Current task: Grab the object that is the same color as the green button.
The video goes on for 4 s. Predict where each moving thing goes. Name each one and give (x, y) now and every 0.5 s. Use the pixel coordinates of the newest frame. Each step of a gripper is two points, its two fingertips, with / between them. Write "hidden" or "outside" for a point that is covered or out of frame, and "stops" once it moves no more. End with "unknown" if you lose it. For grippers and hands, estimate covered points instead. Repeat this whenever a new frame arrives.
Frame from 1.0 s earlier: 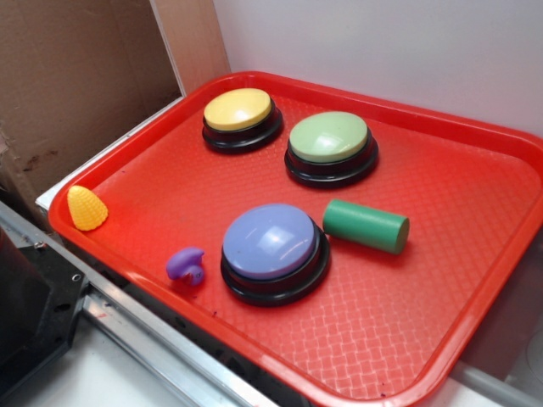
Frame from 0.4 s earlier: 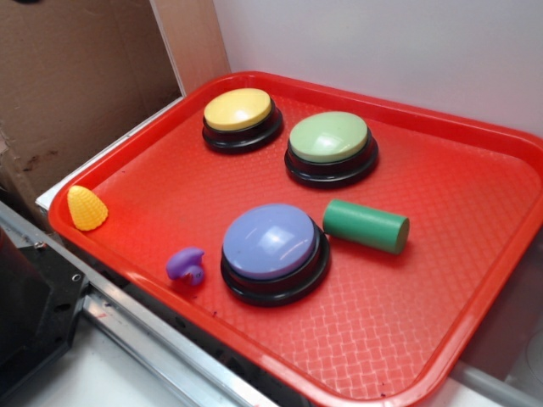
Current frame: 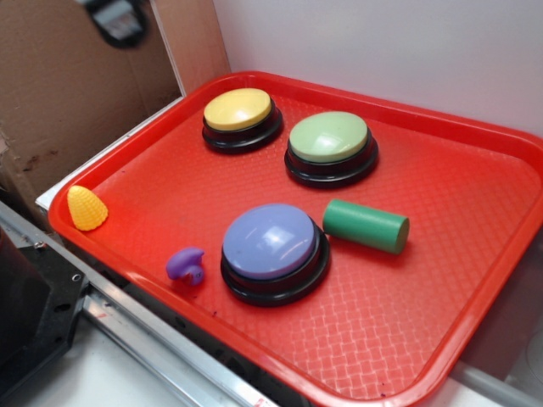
green cylinder: (366, 226) (366, 226) (366, 226) (366, 226) (367, 226) (369, 224) (346, 188) (283, 98) (219, 44)
robot's right gripper: outside/(147, 29) (307, 43)/(280, 103) (386, 124)/(342, 177) (409, 168)/(370, 216) (409, 202)/(373, 247) (413, 212)/(386, 249) (399, 198)/(379, 234) (314, 73)/(316, 108) (191, 6)/(221, 22)

